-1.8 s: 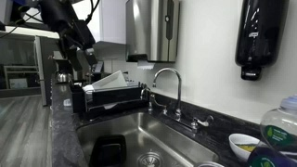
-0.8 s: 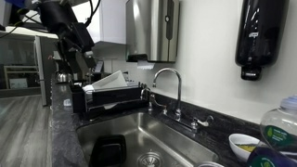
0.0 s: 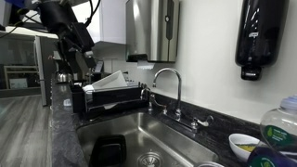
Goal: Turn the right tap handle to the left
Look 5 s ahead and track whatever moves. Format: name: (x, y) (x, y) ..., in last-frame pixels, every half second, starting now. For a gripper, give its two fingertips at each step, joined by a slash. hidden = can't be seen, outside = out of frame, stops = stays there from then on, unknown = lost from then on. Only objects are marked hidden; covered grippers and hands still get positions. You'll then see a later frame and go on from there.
gripper: (93, 67)/(79, 72) (93, 67)/(79, 72) (93, 67)/(79, 72) (93, 67)/(79, 72) (93, 67)/(79, 72) (93, 67)/(79, 72) (94, 66)/(80, 71) (112, 61)/(95, 67) (139, 69)/(118, 75) (166, 78)/(142, 85) (170, 80)/(145, 87)

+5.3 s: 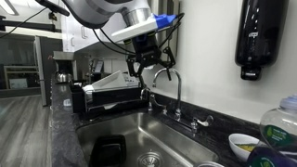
gripper: (170, 80)/(145, 87) (181, 84)/(157, 91) (192, 94)/(170, 101) (199, 104)/(177, 112) (199, 104)/(178, 112) (201, 104)/(180, 113) (205, 109)/(186, 118) (212, 112)/(194, 121) (210, 117)/(193, 126) stops

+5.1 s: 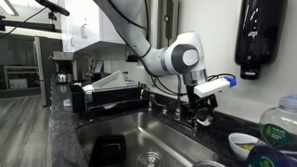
chrome lever tap handle: (203, 122) (202, 122) (200, 122) (197, 122) (195, 122) (193, 122) stops
gripper: (211, 119)/(194, 127) (209, 119)/(192, 126) (207, 120)/(190, 126) (202, 121)/(185, 127) (200, 122)/(183, 127) (195, 122)/(180, 127) (193, 121)/(178, 127) (204, 125)/(184, 129) (209, 117)/(186, 120) (204, 109)/(179, 111) (186, 100)/(159, 101)

